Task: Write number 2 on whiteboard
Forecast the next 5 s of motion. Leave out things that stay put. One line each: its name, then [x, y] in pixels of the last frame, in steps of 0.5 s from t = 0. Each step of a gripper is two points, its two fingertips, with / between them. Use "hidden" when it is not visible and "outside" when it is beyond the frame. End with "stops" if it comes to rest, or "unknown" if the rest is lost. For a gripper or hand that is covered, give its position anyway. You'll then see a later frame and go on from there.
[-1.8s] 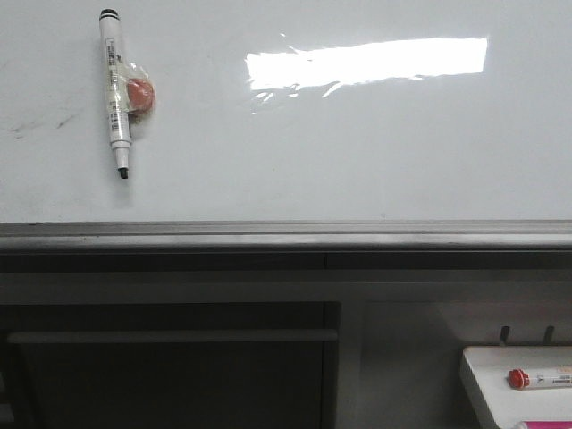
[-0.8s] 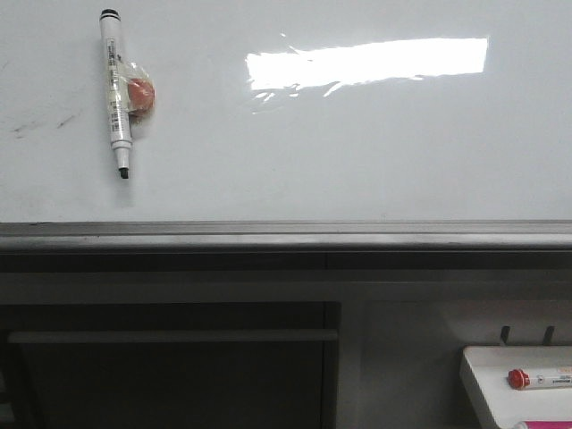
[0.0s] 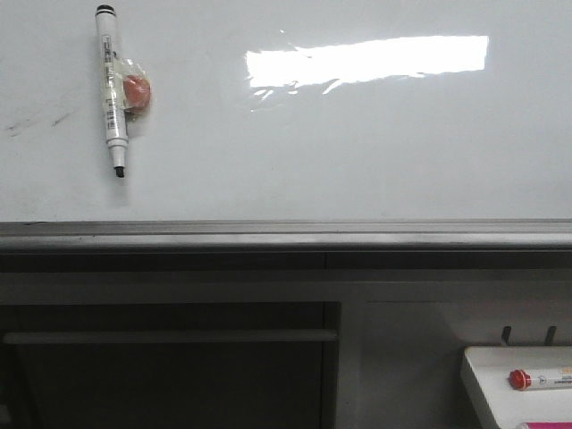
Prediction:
black-tip marker with taped red magnet: [117, 93] [117, 93] [117, 93] [118, 92] [119, 91] [120, 89] [111, 72] [60, 38] [8, 7] stops
left gripper: outside outside [69, 49]/[23, 75] [86, 74]/[43, 97] [108, 104]/[67, 124] [130, 135]/[92, 152] [118, 139]/[87, 146] outside outside outside outside

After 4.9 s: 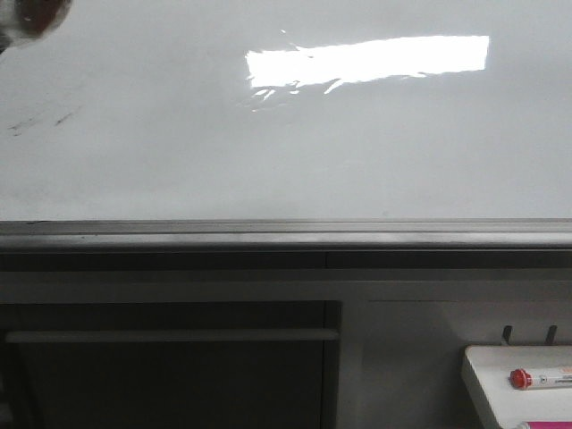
black-tip marker with taped red magnet: [7, 4] [9, 4] [11, 4] [3, 0] [27, 4] [225, 77] [249, 8] [243, 39] [251, 29] [296, 14] [294, 72]
right gripper: outside outside outside outside outside [208, 64]/[234, 68] outside [230, 26]/[251, 28] [228, 25]/[249, 27] outside [288, 55]/[309, 56]

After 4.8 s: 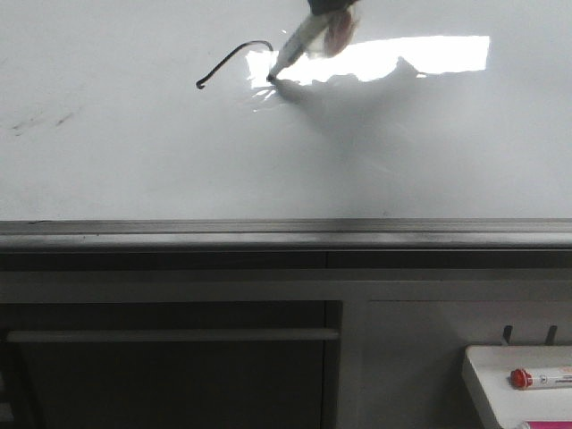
black-tip marker with taped red magnet: [316, 26] [261, 140] [294, 128] [406, 72] [436, 30] hidden hidden hidden hidden hidden hidden
right gripper: [313, 9]/[333, 11] [250, 125]/[273, 125] [284, 112]/[306, 112] [398, 56]/[420, 57] [433, 13]/[453, 15] outside outside outside outside outside outside

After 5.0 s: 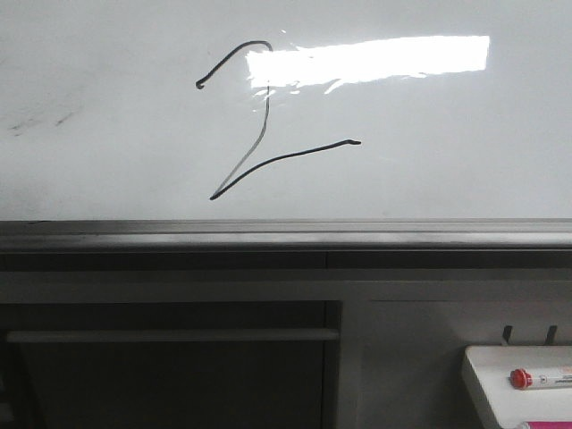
black-tip marker with taped red magnet: hidden [28, 27] [51, 67] [65, 62] [79, 56] [79, 60] [81, 64] [73, 64] stops
left gripper: outside [56, 70]/[29, 80] [74, 110]/[43, 116] [88, 104]/[56, 110] [103, 98]/[69, 105] [120, 94]/[77, 105] [141, 87]/[70, 106] [105, 14]/[17, 35] outside outside outside

